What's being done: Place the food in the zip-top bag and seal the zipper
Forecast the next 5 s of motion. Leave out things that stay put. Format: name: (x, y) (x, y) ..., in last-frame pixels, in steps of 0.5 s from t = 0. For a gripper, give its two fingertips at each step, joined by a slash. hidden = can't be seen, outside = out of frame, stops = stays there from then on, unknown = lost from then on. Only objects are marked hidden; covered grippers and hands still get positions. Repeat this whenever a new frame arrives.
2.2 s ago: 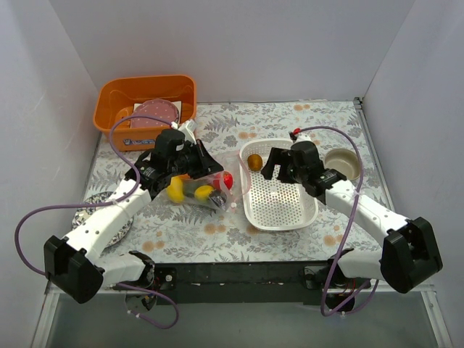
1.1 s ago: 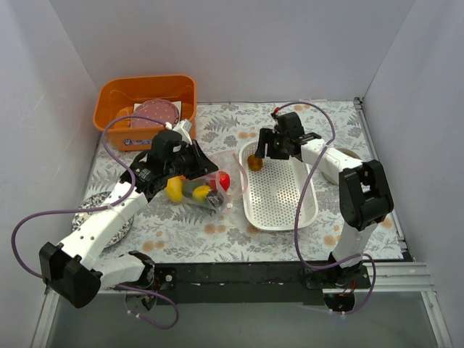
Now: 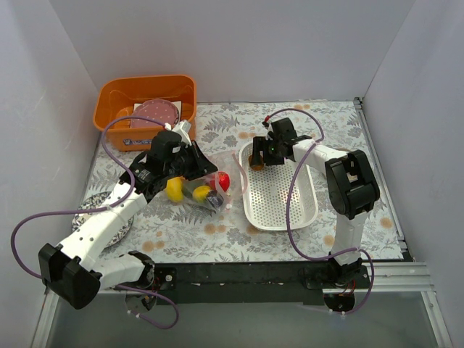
robot's right gripper: (251, 164)/(266, 164) (252, 160)/(262, 159) (258, 169)/(264, 169) (256, 167)/(268, 166) (249, 161)/(262, 160) (253, 168)/(261, 168) (258, 176)/(266, 175) (257, 184)/(269, 182) (253, 172)/(266, 170) (254, 166)/(269, 163) (250, 163)/(265, 161)

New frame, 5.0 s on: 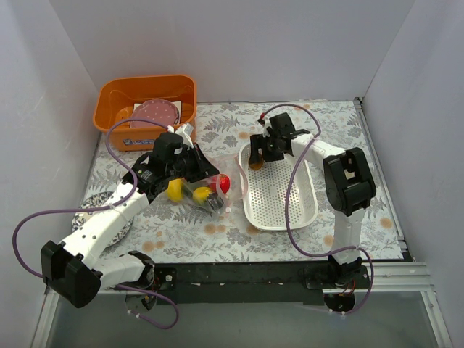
brown kiwi fruit: (256, 162) (254, 162) (257, 165) (262, 169) (255, 168) (236, 180) (226, 175) (210, 184) (207, 186) (207, 186) (200, 183)
robot's right gripper: (250, 163)/(265, 161) (251, 162)/(262, 162) (254, 167)/(264, 167) (260, 171)/(271, 170) (254, 170)/(265, 168) (234, 183)/(244, 180) (220, 178)/(229, 175) (209, 184)/(222, 179) (222, 178)/(237, 172) (241, 186)/(256, 184) (243, 186)/(243, 186)

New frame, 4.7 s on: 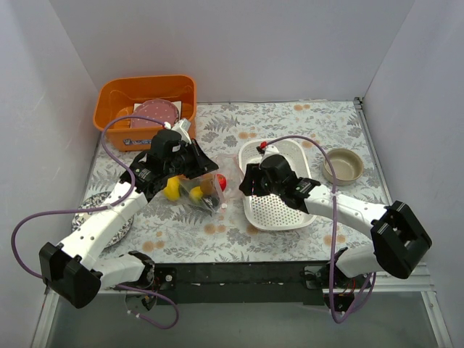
brown kiwi fruit: (207, 186) (197, 181) hidden hidden (168, 185) (170, 187) hidden (180, 186) stops
clear zip-top bag: (203, 183) (204, 180) (217, 156) (210, 157) (191, 174) (193, 180) (199, 184) (203, 186) stops
red apple: (217, 183) (216, 181) (219, 160) (211, 162) (189, 169) (188, 176) (193, 180) (195, 182) stops
yellow lemon: (197, 194) (199, 192) (220, 178) (216, 181) (187, 192) (184, 196) (187, 200) (190, 199) (191, 195) stops
oblong yellow fruit: (172, 188) (174, 188) (215, 193) (213, 195) (170, 187) (163, 187) (166, 189) (168, 186) (169, 182) stops
robot's left gripper: (217, 166)/(217, 166) (218, 167)/(219, 167) (211, 126)/(212, 125) (188, 129)/(188, 128) (198, 138)/(198, 138) (212, 169)/(215, 167) (203, 172)/(215, 166) (202, 210)/(212, 193) (204, 217)/(210, 200) (205, 220)/(212, 203) (210, 216)/(215, 205)
robot's right gripper: (240, 187)/(252, 185) (238, 185)/(238, 185) (215, 140)/(215, 140) (201, 146)/(201, 146) (200, 158)/(200, 158) (220, 180)/(220, 180) (230, 184)/(230, 184) stops

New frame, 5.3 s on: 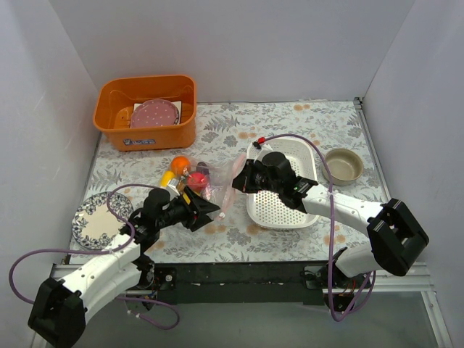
robot's left gripper: (213, 217)/(219, 207) (215, 213)/(218, 208) (215, 212)/(218, 207) (216, 211)/(216, 210) stops
robot's right gripper: (230, 183)/(230, 183) (230, 183)/(230, 183) (232, 182)/(232, 182) (232, 183)/(232, 183) (235, 186)/(249, 185) (232, 201)/(238, 202) (221, 212)/(227, 213) (219, 210)/(222, 211) stops

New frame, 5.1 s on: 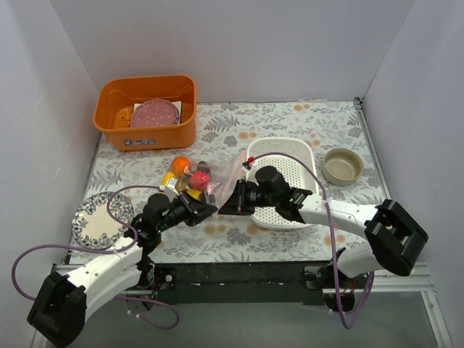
robot's right gripper: (219, 210)/(220, 211) (219, 210)/(220, 210) (220, 209)/(220, 210) (220, 207)/(221, 207) (220, 204)/(220, 204) (219, 203)/(220, 203) (219, 204)/(220, 204) (220, 204)/(221, 204) (221, 205)/(222, 205) (222, 204)/(223, 204) (224, 202)/(225, 202)

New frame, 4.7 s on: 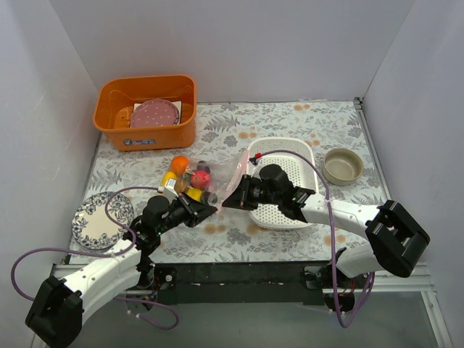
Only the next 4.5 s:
robot's right gripper: (224, 203)/(224, 203) (225, 201)/(226, 201) (228, 199)/(229, 199) (230, 196)/(231, 196) (231, 193)/(232, 194) (234, 190)/(235, 190) (237, 187)/(238, 187) (241, 185)/(241, 185) (244, 182)/(245, 182) (250, 178)/(250, 178)

